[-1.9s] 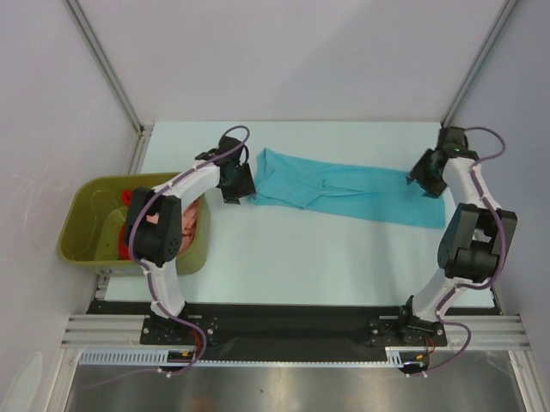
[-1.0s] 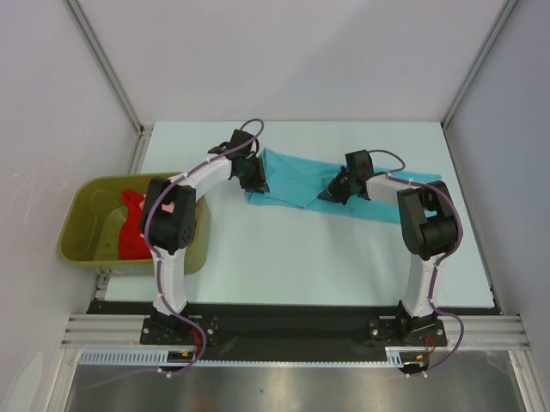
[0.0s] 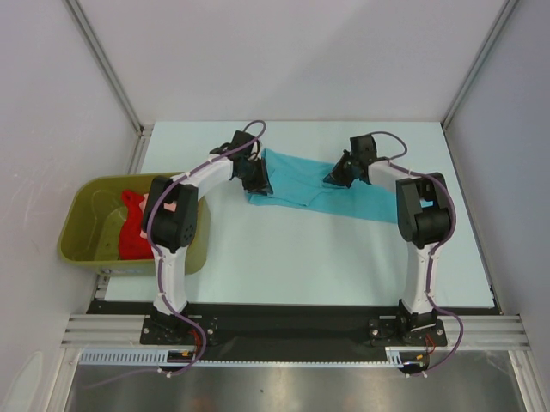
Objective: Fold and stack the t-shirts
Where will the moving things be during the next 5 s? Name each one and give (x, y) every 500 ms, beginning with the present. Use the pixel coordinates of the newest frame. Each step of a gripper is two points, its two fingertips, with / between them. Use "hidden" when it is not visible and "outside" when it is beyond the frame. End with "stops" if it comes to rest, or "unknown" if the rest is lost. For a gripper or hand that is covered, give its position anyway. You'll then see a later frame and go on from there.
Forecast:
turquoise t-shirt: (344, 189) (344, 189) (344, 189) (344, 189) (344, 189) (344, 189) (344, 189) (347, 187) (339, 190) (326, 202) (322, 212)
robot's left gripper: (268, 194)/(273, 192) (273, 185)/(278, 184) (277, 189)/(282, 188) (259, 198)/(272, 195) (247, 206)/(263, 199) (243, 203)/(260, 195) (249, 201)/(257, 197) (255, 188)/(255, 188) (259, 161)/(259, 161) (260, 147)/(262, 146) (240, 152)/(256, 147)
robot's right gripper: (325, 180)/(325, 180) (322, 188)/(328, 194) (319, 181)/(324, 188) (337, 187)/(349, 199) (410, 212)/(421, 229) (423, 220)/(434, 238) (428, 221)/(437, 234) (432, 226)/(432, 226) (393, 253)/(393, 253) (336, 284)/(336, 284) (304, 264)/(325, 276)

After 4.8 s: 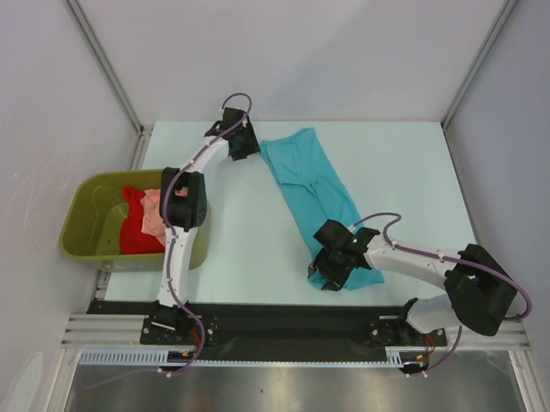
olive green plastic bin: (135, 220) (135, 220) (135, 220) (135, 220) (135, 220) (136, 217) (138, 210) (139, 204) stops
red t-shirt: (137, 223) (137, 223) (137, 223) (137, 223) (137, 223) (138, 220) (140, 213) (142, 207) stops
pink t-shirt: (170, 216) (170, 216) (170, 216) (170, 216) (170, 216) (170, 214) (172, 206) (174, 200) stops
robot's left gripper: (246, 156)/(259, 151) (236, 143)/(254, 139) (256, 166)/(273, 163) (250, 161)/(264, 156) (258, 159)/(269, 153) (267, 154)/(270, 152) (274, 142)/(275, 141) (261, 150)/(275, 139) (300, 207)/(313, 207) (295, 287)/(307, 289) (304, 295)/(319, 295)
robot's right gripper: (310, 276)/(323, 287) (342, 238)/(360, 249) (346, 185)/(364, 191) (348, 190)/(366, 195) (357, 222)/(376, 231) (368, 251)/(382, 260) (362, 263)/(376, 272) (362, 257)/(377, 265) (371, 258)/(385, 266) stops

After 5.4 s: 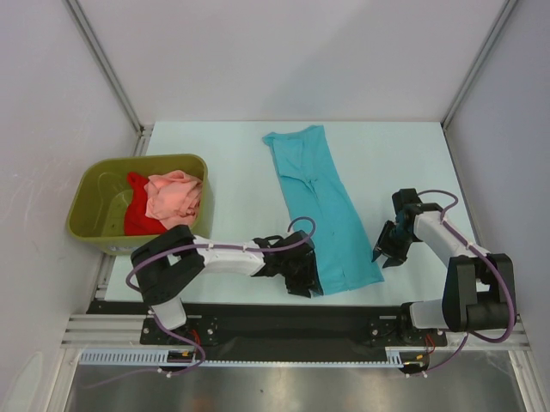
turquoise t-shirt: (323, 214) (323, 214) (315, 215) (308, 217) (305, 219) (304, 221) (303, 201) (303, 193) (303, 188) stops
robot's left gripper: (311, 295)/(322, 293) (313, 290)/(318, 288) (295, 290)/(295, 290) (274, 298)/(274, 298) (274, 298)/(274, 298) (270, 298)/(270, 298) (270, 245)/(270, 245) (273, 206)/(273, 206) (276, 195)/(276, 195) (275, 193)/(275, 193) (264, 189)/(277, 184)
robot's right gripper: (374, 260)/(383, 265) (371, 262)/(380, 267) (358, 264)/(371, 270) (338, 293)/(353, 297) (335, 295)/(346, 299) (338, 297)/(338, 297) (334, 250)/(334, 250) (331, 212)/(331, 212) (331, 202)/(331, 202) (330, 195)/(330, 195) (330, 183)/(342, 190)

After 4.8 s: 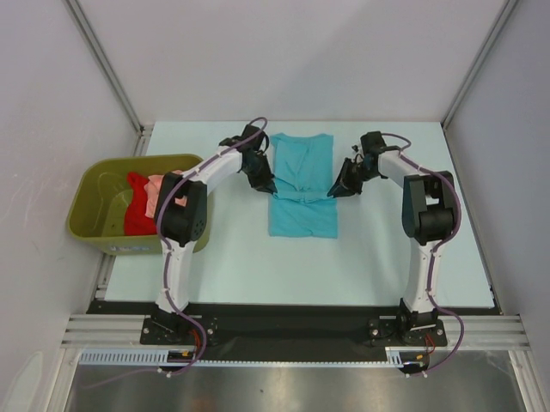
turquoise t-shirt: (302, 185) (302, 185) (302, 185) (302, 185) (302, 185) (301, 203) (301, 215) stops
robot's left gripper: (273, 192)/(276, 191) (261, 202)/(276, 199) (260, 235)/(276, 232) (266, 236)/(278, 233) (272, 235)/(272, 235) (266, 261)/(266, 261) (257, 259)/(267, 258) (282, 246)/(284, 245) (282, 243)/(285, 242) (257, 225)/(264, 223) (251, 232)/(264, 229)
robot's right gripper: (329, 195)/(331, 196) (326, 200)/(343, 205) (333, 235)/(347, 243) (329, 234)/(338, 241) (332, 235)/(332, 235) (337, 258)/(337, 258) (333, 246)/(342, 249) (312, 238)/(312, 238) (308, 220)/(310, 220) (306, 204)/(314, 205) (326, 233)/(341, 236)

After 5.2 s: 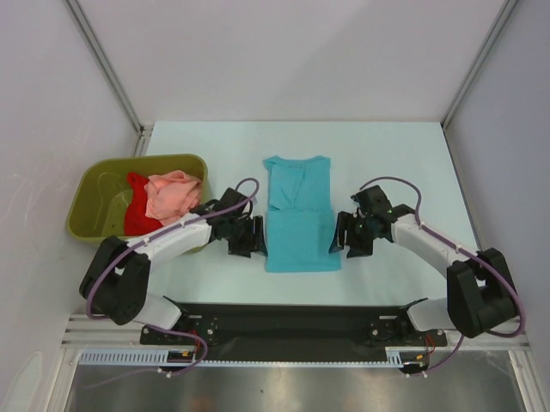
turquoise t-shirt: (301, 215) (301, 215) (301, 215) (301, 215) (301, 215) (299, 216) (297, 212) (298, 202) (298, 192) (298, 187) (299, 186)
robot's left gripper: (251, 255)/(266, 254) (253, 280)/(268, 275) (262, 276)/(275, 269) (266, 275)/(275, 269) (268, 270)/(275, 266) (266, 270)/(266, 270) (264, 218)/(264, 218) (270, 171)/(270, 171) (274, 161)/(274, 161) (275, 159)/(278, 157) (263, 149)/(273, 145)
robot's right gripper: (330, 251)/(347, 255) (336, 271)/(348, 276) (333, 266)/(343, 272) (331, 264)/(338, 269) (330, 264)/(337, 268) (332, 270)/(332, 270) (328, 232)/(328, 232) (326, 181)/(326, 181) (327, 171)/(327, 171) (328, 168)/(328, 169) (336, 142)/(344, 151)

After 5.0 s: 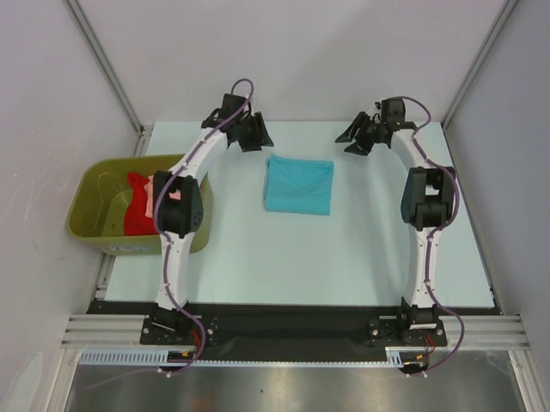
robot's left gripper: (263, 149)/(273, 145) (292, 163)/(293, 163) (286, 163)/(287, 162) (281, 160)/(284, 159) (286, 183)/(288, 182) (274, 205)/(275, 205) (260, 190)/(270, 187) (255, 190)/(267, 186) (247, 199)/(259, 195) (245, 210)/(257, 206) (244, 213)/(256, 209)
robot's right gripper: (336, 142)/(344, 151) (310, 171)/(310, 171) (316, 166)/(316, 166) (322, 159)/(322, 159) (318, 152)/(318, 154) (316, 168)/(317, 169) (325, 163)/(329, 169) (331, 162)/(344, 172) (327, 167)/(339, 174) (323, 168)/(332, 172) (329, 173)/(329, 173)

